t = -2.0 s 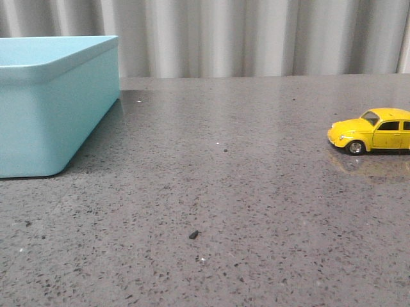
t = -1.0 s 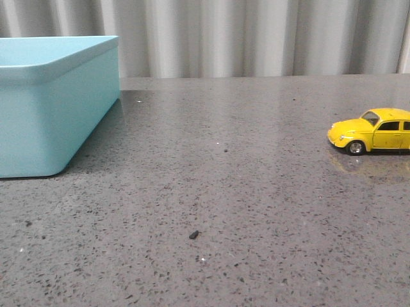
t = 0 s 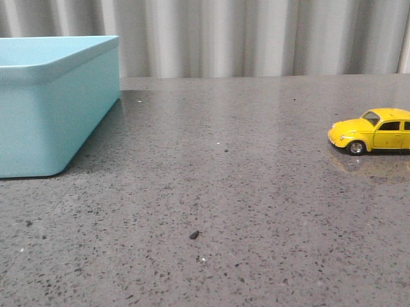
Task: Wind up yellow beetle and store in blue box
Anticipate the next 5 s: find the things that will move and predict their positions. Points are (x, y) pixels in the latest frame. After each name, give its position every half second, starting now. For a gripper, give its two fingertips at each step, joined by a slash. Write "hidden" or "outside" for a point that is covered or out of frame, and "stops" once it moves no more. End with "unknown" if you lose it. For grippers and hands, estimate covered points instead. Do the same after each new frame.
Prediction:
robot's right gripper: outside outside outside outside outside outside outside outside outside outside (380, 37)/(381, 37)

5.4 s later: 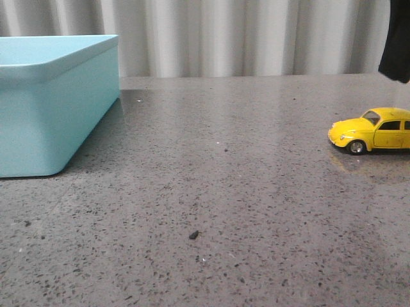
yellow toy beetle car: (381, 131) (381, 131) (376, 131) (380, 130) (392, 130) (405, 129) (307, 130) (186, 131) (137, 131) stops
robot's right gripper: (353, 77)/(354, 77) (354, 98)/(355, 98) (349, 112)/(350, 112) (357, 112)/(358, 112) (408, 121)/(409, 121) (406, 31)/(407, 31) outside outside outside outside outside

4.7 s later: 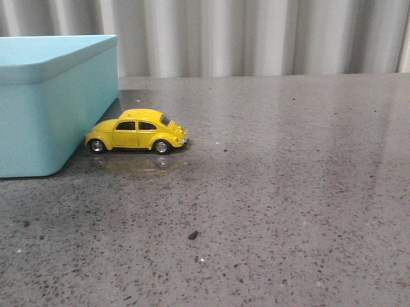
yellow toy beetle car: (137, 131) (137, 131) (137, 131) (137, 131) (137, 132) (154, 104) (180, 60) hidden hidden hidden hidden
robot's left gripper: outside (144, 13)/(148, 27) (153, 80)/(147, 100) (151, 105)/(145, 126) (155, 127)/(151, 145) (156, 131)/(154, 142) outside outside (33, 45)/(49, 45) (24, 102)/(38, 105) (22, 101)/(42, 105)

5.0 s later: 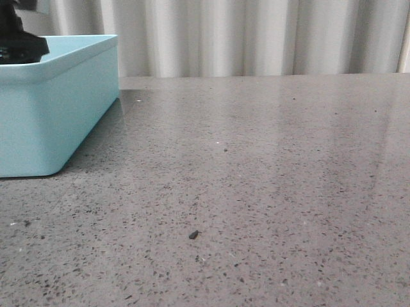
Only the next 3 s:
robot's left gripper: (22, 101)/(42, 105) outside outside outside outside outside outside

